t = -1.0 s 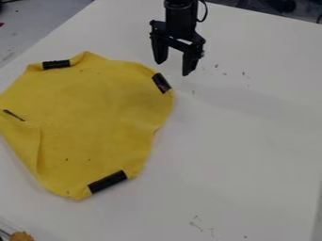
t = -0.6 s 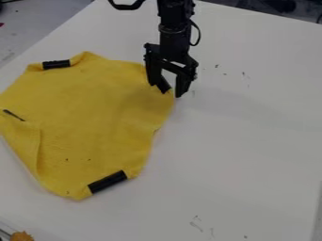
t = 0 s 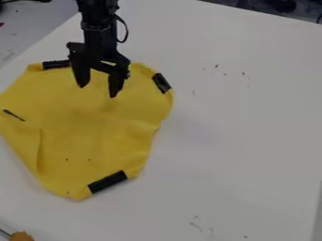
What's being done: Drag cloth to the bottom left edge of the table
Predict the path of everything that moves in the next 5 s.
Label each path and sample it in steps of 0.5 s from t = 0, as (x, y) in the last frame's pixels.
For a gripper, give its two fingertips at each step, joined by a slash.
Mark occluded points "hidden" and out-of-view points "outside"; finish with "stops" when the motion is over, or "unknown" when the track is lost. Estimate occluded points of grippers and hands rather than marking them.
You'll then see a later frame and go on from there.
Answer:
yellow cloth with black tape: (86, 121) (86, 121) (86, 121) (85, 121) (83, 122) (81, 123) stops
black robot gripper: (82, 87)/(112, 98) (45, 106)/(77, 112) (26, 112)/(59, 117) (15, 124)/(45, 124) (10, 122)/(39, 125) (4, 118)/(35, 124) (0, 117)/(33, 125) (0, 124)/(35, 130) (0, 133)/(34, 139) (1, 135)/(26, 138) (1, 132)/(7, 133)

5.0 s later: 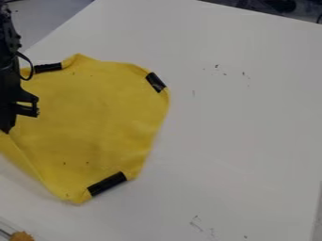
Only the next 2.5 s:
yellow cloth with black tape: (78, 124) (72, 130) (65, 138) (59, 144) stops
black robot gripper: (1, 132)/(7, 133) (0, 154)/(0, 156) (0, 173)/(0, 175) outside (0, 151)/(0, 156) (0, 136)/(0, 141)

